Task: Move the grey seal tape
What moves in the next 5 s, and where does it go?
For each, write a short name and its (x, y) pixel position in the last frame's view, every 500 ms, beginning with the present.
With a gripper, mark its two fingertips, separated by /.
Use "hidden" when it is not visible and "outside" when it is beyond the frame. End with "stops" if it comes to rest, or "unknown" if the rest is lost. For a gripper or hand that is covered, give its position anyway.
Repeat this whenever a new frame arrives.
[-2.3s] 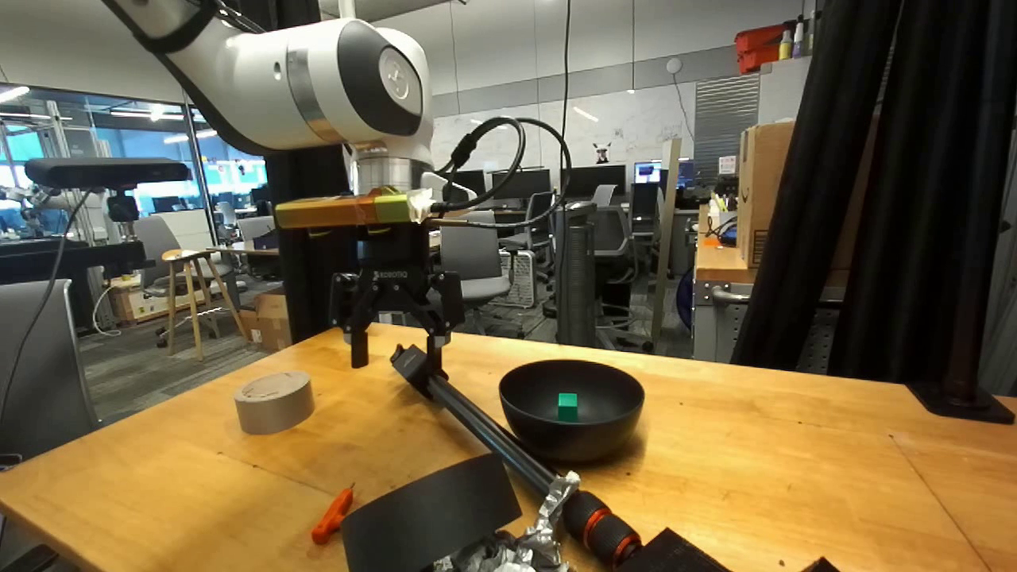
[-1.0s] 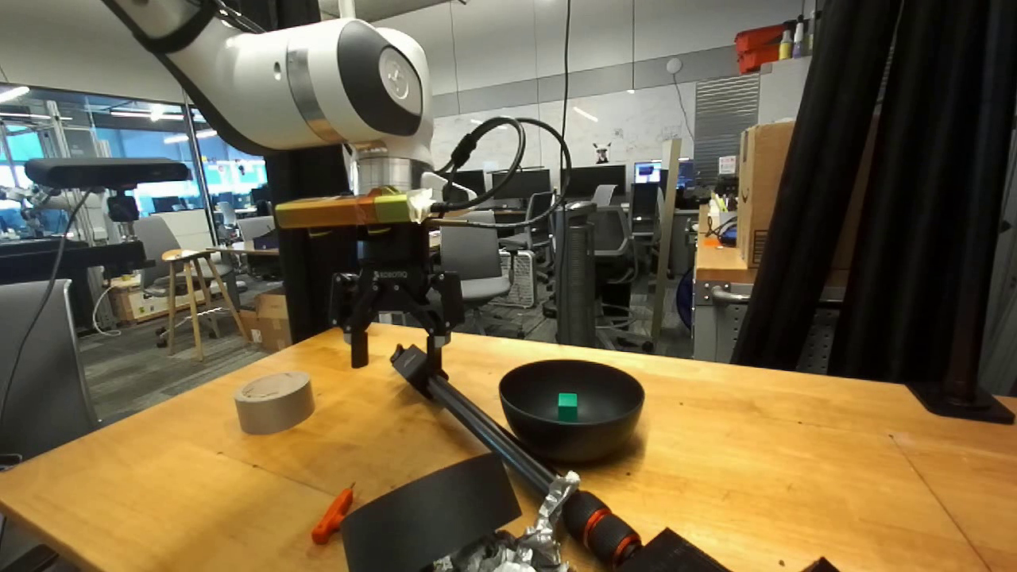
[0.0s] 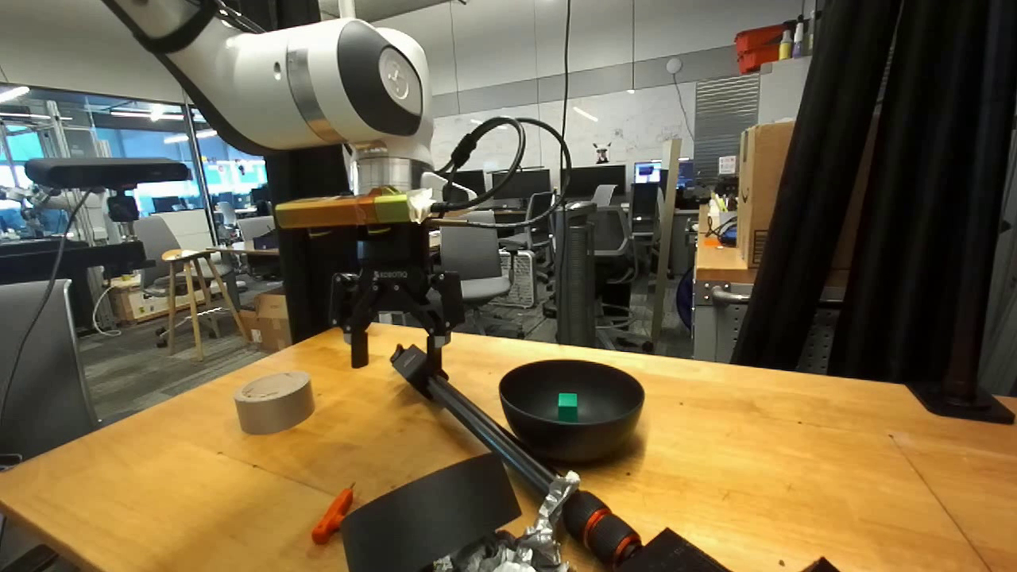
gripper: (433, 369)/(364, 366) (433, 369)/(364, 366) (433, 369)/(364, 366) (433, 369)/(364, 366) (433, 369)/(364, 366) (434, 371)/(365, 369) (436, 339)/(373, 347) (404, 321)/(347, 331) (378, 316)/(327, 326) (352, 332)/(300, 343) (332, 354)/(277, 365)

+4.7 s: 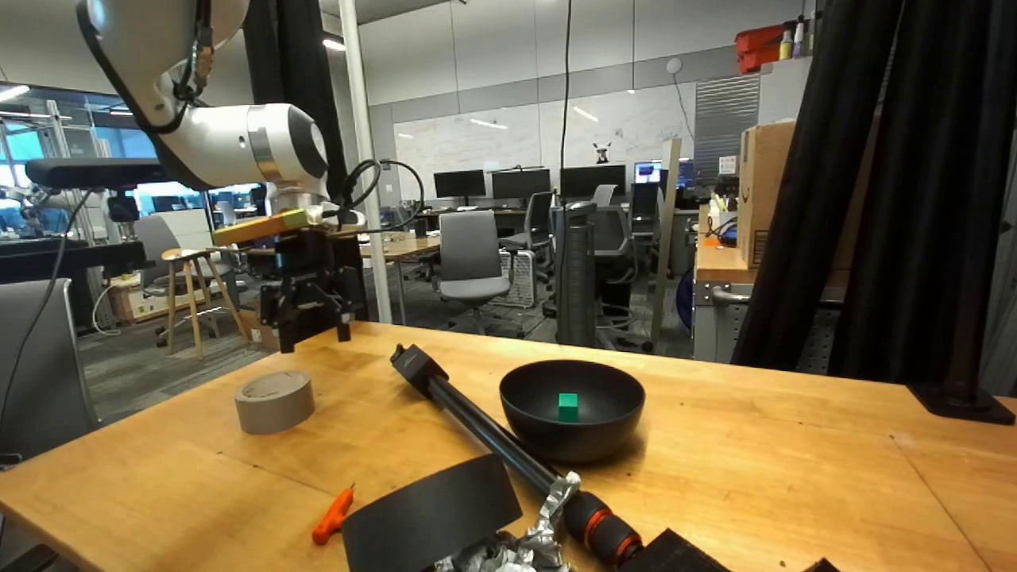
grey tape roll: (275, 402) (275, 402) (275, 402) (275, 402) (275, 402) (275, 402) (269, 402) (312, 381) (366, 356) (427, 363) (485, 353)
gripper: (345, 339)/(292, 350) (330, 362)/(273, 374) (327, 376)/(269, 389) (324, 377)/(266, 391) (321, 374)/(264, 388) (313, 386)/(277, 394) (303, 386)/(295, 388) (331, 373)/(324, 375) (400, 344)/(392, 345) (462, 365)/(453, 365) (525, 343)/(515, 342)

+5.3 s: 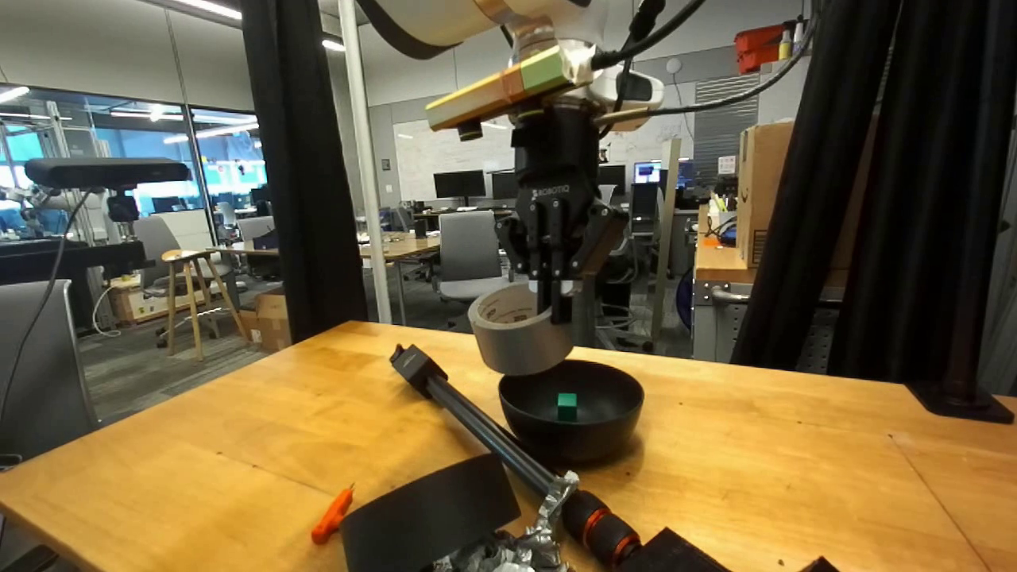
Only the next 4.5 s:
grey tape roll: (521, 329) (579, 348) (639, 380) (683, 410) (712, 443) (728, 473) (739, 491) stops
black bowl: (572, 410) (572, 410) (572, 410) (577, 407) (595, 403) (586, 404) (569, 405) stops
green cube: (567, 407) (567, 407) (567, 407) (571, 406) (599, 425) (586, 415) (560, 399) (569, 410) stops
gripper: (563, 325)/(552, 324) (627, 352)/(613, 350) (690, 389)/(676, 385) (739, 417)/(724, 413) (773, 467)/(757, 462) (781, 486)/(765, 481) (807, 521)/(789, 514) (803, 521)/(782, 513) (803, 547)/(754, 529) (803, 547)/(754, 528)

